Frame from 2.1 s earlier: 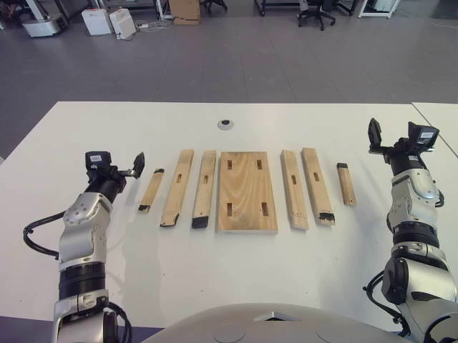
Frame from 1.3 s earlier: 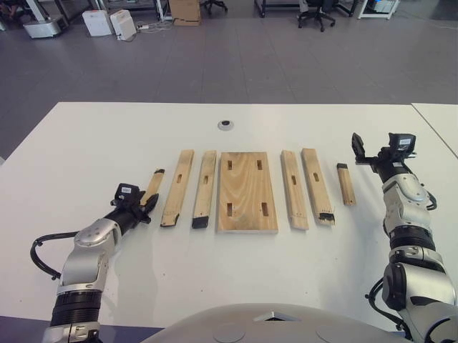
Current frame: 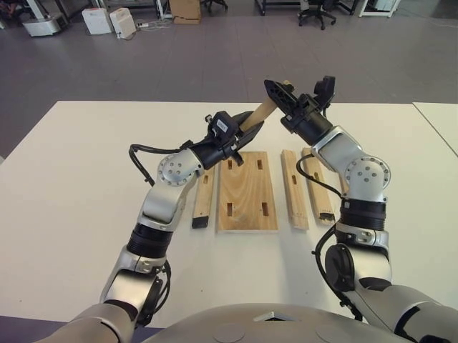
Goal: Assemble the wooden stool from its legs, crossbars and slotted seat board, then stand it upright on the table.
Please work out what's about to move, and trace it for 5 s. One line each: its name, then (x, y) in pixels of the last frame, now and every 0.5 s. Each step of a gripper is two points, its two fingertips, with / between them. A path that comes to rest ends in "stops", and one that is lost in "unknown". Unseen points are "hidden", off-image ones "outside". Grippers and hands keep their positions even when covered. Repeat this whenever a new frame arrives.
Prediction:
short wooden crossbar: (265, 109) (322, 145) (313, 165) (307, 166) (306, 166) (305, 143) (292, 129) (265, 136) (213, 164) (211, 174) (228, 179)
slotted wooden leg: (294, 189) (295, 189) (298, 190) (301, 190) (301, 189) (292, 167) (272, 148) (241, 150) (185, 177) (181, 184) (194, 174)
left gripper: (253, 111)/(264, 121) (212, 111)/(230, 120) (187, 110)/(206, 116) (186, 112)/(205, 117) (185, 114)/(204, 118) (207, 112)/(218, 113) (227, 110)/(233, 107) (218, 118)/(225, 113) (160, 153)/(166, 146) (157, 159)/(165, 153) (172, 151)/(191, 144)
right gripper: (265, 81)/(281, 83) (326, 125)/(339, 128) (313, 148)/(325, 149) (300, 154)/(314, 153) (295, 180)/(313, 176) (287, 173)/(304, 167) (271, 161)/(289, 150) (262, 172)/(278, 156) (282, 209)/(293, 193) (276, 217)/(286, 200) (271, 216)/(281, 198)

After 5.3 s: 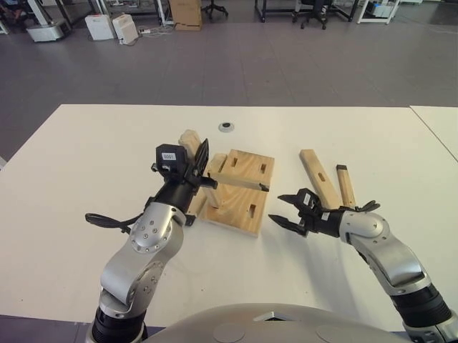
slotted wooden seat board: (238, 191) (251, 195) (253, 195) (253, 195) (253, 195) (253, 195) (253, 195) (253, 195) (261, 191) (271, 187) (273, 185)
short wooden crossbar: (238, 182) (260, 189) (263, 189) (263, 189) (263, 189) (263, 189) (263, 189) (263, 189) (277, 183) (295, 175) (299, 172)
slotted wooden leg: (203, 189) (203, 189) (203, 189) (217, 131) (232, 73) (247, 63) (258, 69) (293, 101) (318, 128) (339, 152) (340, 161)
slotted wooden leg: (202, 169) (220, 182) (220, 183) (220, 183) (220, 183) (220, 183) (220, 183) (220, 183) (238, 181) (259, 178) (265, 176)
left gripper: (182, 146)/(207, 139) (213, 122)/(235, 123) (185, 170)/(209, 172) (196, 130)/(219, 136) (208, 90)/(228, 101) (219, 83)/(238, 97) (229, 85)/(246, 102) (227, 88)/(245, 110) (218, 90)/(242, 114) (210, 93)/(239, 116) (225, 85)/(258, 112)
right gripper: (268, 215)/(278, 197) (307, 159)/(323, 146) (321, 157)/(339, 146) (298, 95)/(314, 90) (276, 32)/(289, 33) (274, 8)/(286, 11) (273, 16)/(287, 19) (311, 60)/(325, 64) (334, 91)/(348, 95) (350, 116)/(364, 120) (343, 127)/(357, 129)

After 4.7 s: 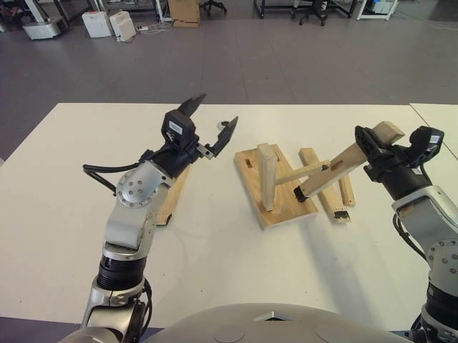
slotted wooden seat board: (275, 185) (272, 185) (270, 185) (269, 184) (267, 183) (261, 188) (243, 212) (247, 212) (252, 202) (246, 195) (247, 197)
short wooden crossbar: (302, 172) (296, 172) (293, 172) (292, 173) (291, 175) (278, 183) (231, 214) (230, 212) (222, 185) (213, 159) (226, 151)
slotted wooden leg: (348, 161) (334, 160) (327, 159) (326, 159) (324, 161) (314, 174) (274, 225) (269, 228) (235, 206) (203, 180) (206, 161)
slotted wooden leg: (268, 177) (263, 176) (260, 176) (260, 176) (259, 177) (244, 180) (189, 193) (191, 188) (205, 156) (214, 137) (239, 134)
left gripper: (206, 94)/(238, 116) (237, 79)/(271, 108) (249, 71)/(283, 103) (247, 66)/(282, 100) (245, 72)/(280, 102) (228, 101)/(259, 124) (172, 189)/(187, 212) (204, 220)/(208, 253) (191, 179)/(202, 206) (180, 159)/(192, 183) (189, 160)/(203, 181)
right gripper: (356, 126)/(370, 130) (333, 128)/(348, 129) (324, 125)/(342, 123) (323, 120)/(348, 114) (329, 101)/(349, 97) (320, 103)/(331, 99) (255, 192)/(265, 168) (270, 167)/(277, 148) (289, 171)/(296, 146) (287, 165)/(299, 140) (279, 169)/(291, 145)

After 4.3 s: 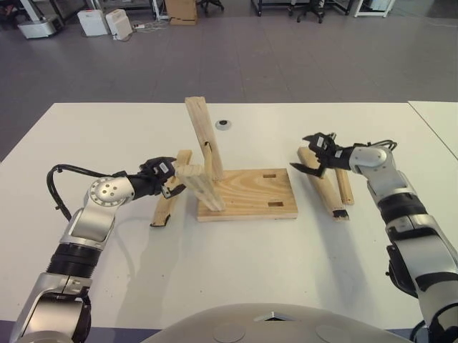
short wooden crossbar: (208, 163) (221, 154) (233, 146) (244, 139) (245, 138) stops
short wooden crossbar: (346, 184) hidden hidden hidden hidden (389, 112) (293, 58) (258, 38) (162, 67) (151, 144) (159, 163)
slotted wooden leg: (201, 187) (205, 168) (209, 149) (212, 134) (214, 134) stops
slotted wooden leg: (205, 138) (229, 135) (254, 133) (274, 131) (275, 130) stops
left gripper: (177, 159)/(188, 184) (185, 160)/(198, 182) (194, 161)/(209, 181) (196, 153)/(214, 170) (171, 112)/(195, 123) (147, 71)/(177, 75) (215, 14)/(237, 14) (234, 0)/(250, 0) (150, 42)/(161, 38) (143, 131)/(150, 125) (151, 153)/(160, 148)
right gripper: (290, 163)/(302, 139) (282, 167)/(294, 143) (274, 171)/(287, 148) (276, 170)/(289, 149) (320, 149)/(334, 136) (364, 127)/(379, 124) (277, 61)/(296, 45) (239, 40)/(259, 18) (284, 66)/(308, 45) (318, 111)/(340, 102) (318, 123)/(337, 117)

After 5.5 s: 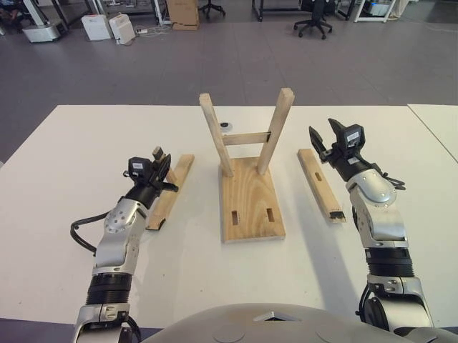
slotted wooden seat board: (252, 198) (252, 198) (252, 198) (252, 198) (252, 198) (252, 198) (252, 198) (254, 198) (259, 193) (262, 191) (267, 186)
short wooden crossbar: (248, 137) (248, 137) (248, 137) (248, 137) (248, 137) (248, 137) (248, 137) (248, 137) (249, 134) (250, 132) (256, 128)
short wooden crossbar: (165, 166) (154, 167) (146, 166) (158, 78) (195, 54) (242, 112) (288, 171) (299, 182) (292, 181) (282, 183) (282, 180)
slotted wooden leg: (170, 192) (162, 192) (156, 189) (183, 98) (230, 71) (275, 123) (320, 175) (330, 185) (329, 174) (320, 169) (318, 166)
slotted wooden leg: (217, 133) (217, 133) (217, 133) (217, 133) (217, 133) (217, 133) (217, 133) (218, 133) (221, 133) (223, 132) (229, 127)
slotted wooden leg: (278, 129) (278, 129) (278, 129) (278, 129) (278, 129) (278, 129) (278, 129) (278, 129) (277, 125) (276, 122) (283, 118)
left gripper: (157, 156)/(170, 154) (149, 180)/(173, 180) (143, 193)/(166, 194) (164, 116)/(190, 122) (183, 80)/(211, 92) (187, 106)/(214, 122) (192, 132)/(217, 153) (192, 135)/(216, 156) (193, 135)/(218, 155) (196, 135)/(221, 154) (198, 131)/(223, 151)
right gripper: (310, 126)/(328, 119) (312, 126)/(331, 119) (313, 125)/(332, 119) (268, 51)/(284, 47) (261, 33)/(275, 32) (300, 85)/(314, 86) (339, 136)/(352, 140) (346, 146)/(359, 150) (334, 135)/(347, 136) (316, 131)/(329, 130) (314, 129)/(326, 127)

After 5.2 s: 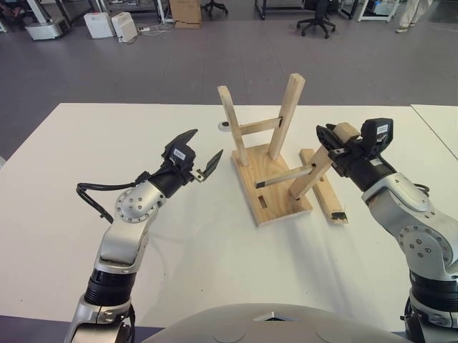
slotted wooden seat board: (270, 183) (270, 183) (270, 183) (270, 183) (270, 183) (270, 183) (270, 183) (263, 181) (253, 179) stops
short wooden crossbar: (286, 177) (286, 176) (286, 176) (286, 176) (286, 176) (286, 176) (286, 176) (274, 174) (254, 172) (252, 170) (253, 168)
slotted wooden leg: (321, 163) (321, 162) (322, 161) (323, 161) (323, 161) (323, 161) (323, 161) (312, 162) (293, 165) stops
slotted wooden leg: (233, 124) (233, 124) (233, 124) (233, 124) (233, 124) (233, 124) (233, 124) (231, 122) (227, 117) (230, 116) (234, 115)
slotted wooden leg: (323, 185) (323, 184) (323, 184) hidden hidden (296, 0) (213, 36) (171, 96) (187, 155) (197, 163) (207, 158)
left gripper: (198, 129)/(223, 149) (198, 128)/(223, 148) (198, 126)/(224, 146) outside outside outside (127, 26)/(140, 18) (142, 67)/(152, 60) (167, 137)/(174, 130) (183, 150)/(195, 146) (196, 148)/(216, 148)
right gripper: (317, 126)/(329, 124) (319, 156)/(334, 153) (321, 185)/(338, 182) (327, 113)/(351, 110) (325, 3)/(361, 0) (299, 16)/(345, 0) (351, 31)/(386, 18) (352, 95)/(375, 84) (290, 189)/(303, 174) (284, 196)/(297, 178) (292, 181)/(307, 162)

